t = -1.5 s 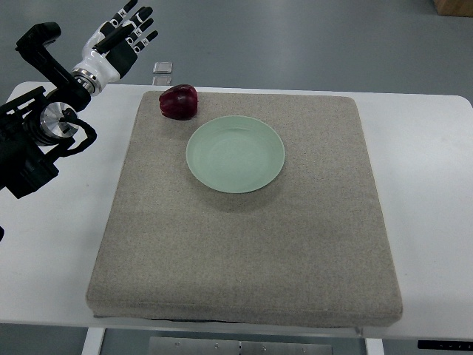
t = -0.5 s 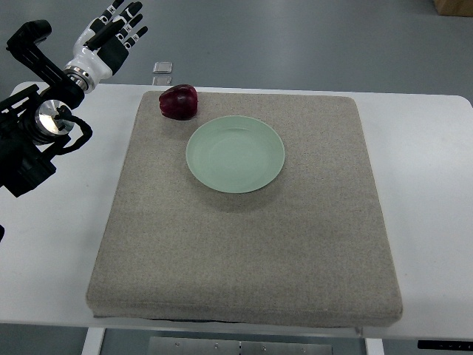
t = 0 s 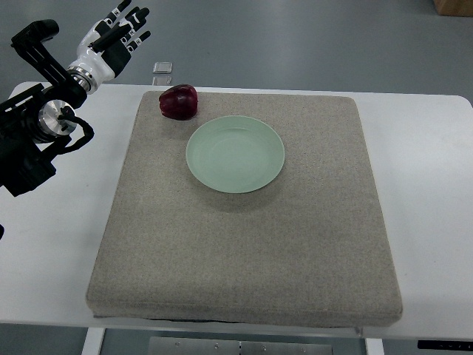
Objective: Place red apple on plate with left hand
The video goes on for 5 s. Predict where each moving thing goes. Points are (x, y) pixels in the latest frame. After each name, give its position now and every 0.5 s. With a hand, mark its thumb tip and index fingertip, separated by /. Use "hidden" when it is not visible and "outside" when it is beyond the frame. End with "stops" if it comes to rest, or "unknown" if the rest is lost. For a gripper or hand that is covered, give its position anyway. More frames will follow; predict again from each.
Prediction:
red apple: (179, 102) (179, 102) (179, 102) (179, 102) (179, 102) (179, 102) (179, 102) (179, 102) (184, 103) (192, 103) (200, 104)
black and white robot hand: (147, 10)/(129, 1) (162, 39)/(150, 14) (178, 68)/(171, 28) (188, 94)/(187, 41) (176, 106)/(181, 53) (181, 114)/(187, 63) (186, 122)/(190, 73) (185, 122)/(189, 78) (189, 120)/(193, 81) (197, 120)/(202, 83) (206, 120)/(210, 84)

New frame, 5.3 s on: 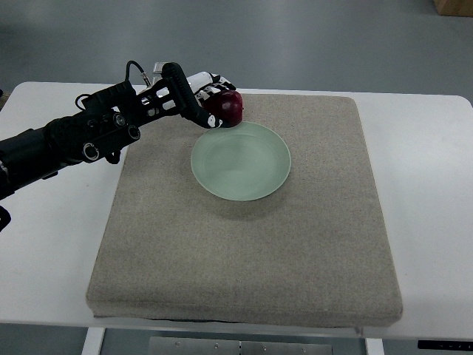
red apple: (222, 109) (248, 126) (248, 139) stops
black and white robot hand: (228, 125)/(234, 88) (251, 144)/(263, 105) (250, 156)/(264, 119) (249, 155)/(262, 120) (226, 140)/(238, 96) (204, 119)/(210, 71) (184, 72)/(172, 35) (161, 23)/(131, 2) (159, 18)/(138, 1) (158, 15)/(144, 1) (160, 16)/(147, 1)

